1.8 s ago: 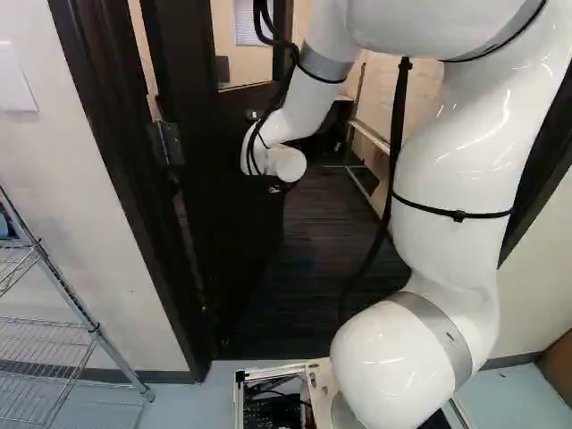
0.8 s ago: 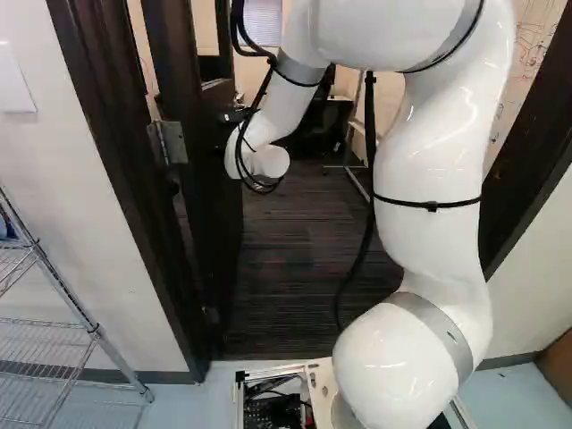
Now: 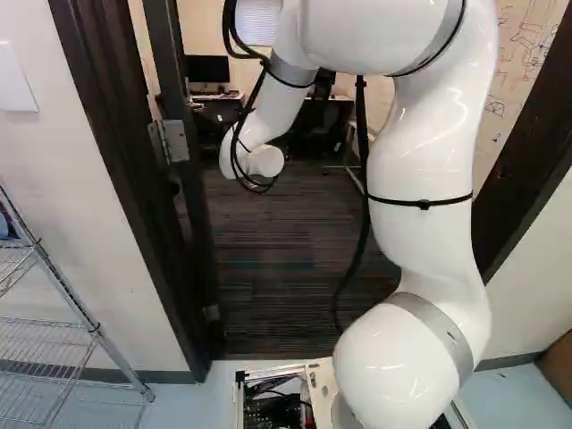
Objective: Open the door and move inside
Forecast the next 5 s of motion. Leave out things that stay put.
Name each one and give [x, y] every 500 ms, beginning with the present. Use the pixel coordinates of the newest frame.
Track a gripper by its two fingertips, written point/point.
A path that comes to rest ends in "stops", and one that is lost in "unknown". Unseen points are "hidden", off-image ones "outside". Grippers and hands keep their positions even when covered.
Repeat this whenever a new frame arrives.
robot's right gripper: [208, 149]/[241, 143] [216, 148]/[249, 143] [230, 148]/[262, 143] [243, 147]/[275, 143] [256, 147]/[288, 144] [269, 147]/[301, 144] [282, 148]/[314, 146] [292, 150]/[326, 149] [292, 153]/[326, 152] [293, 162]/[328, 160] [294, 177]/[331, 175]

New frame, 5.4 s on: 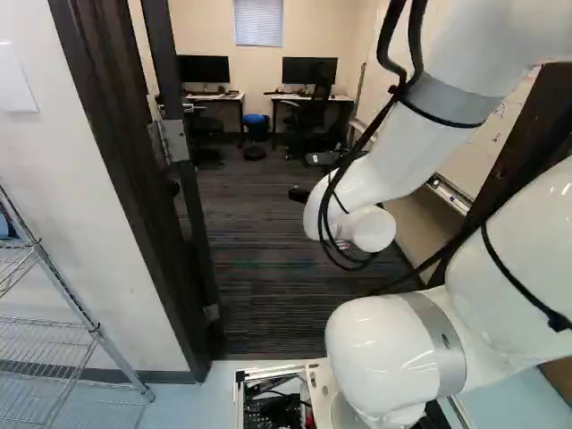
dark wooden door with window: [178, 154] [177, 154] [175, 157] [169, 162] [158, 170] [143, 178] [123, 189] [100, 205] [85, 219] [76, 228] [70, 238]

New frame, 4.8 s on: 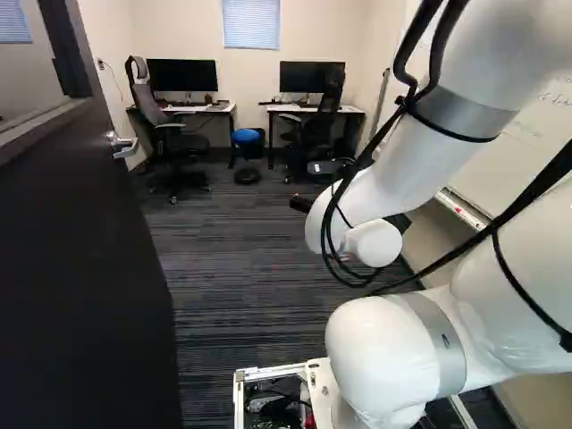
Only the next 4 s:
dark wooden door with window: [72, 232] [66, 247] [58, 265] [53, 306] [48, 348] [38, 380] [22, 413] hidden hidden

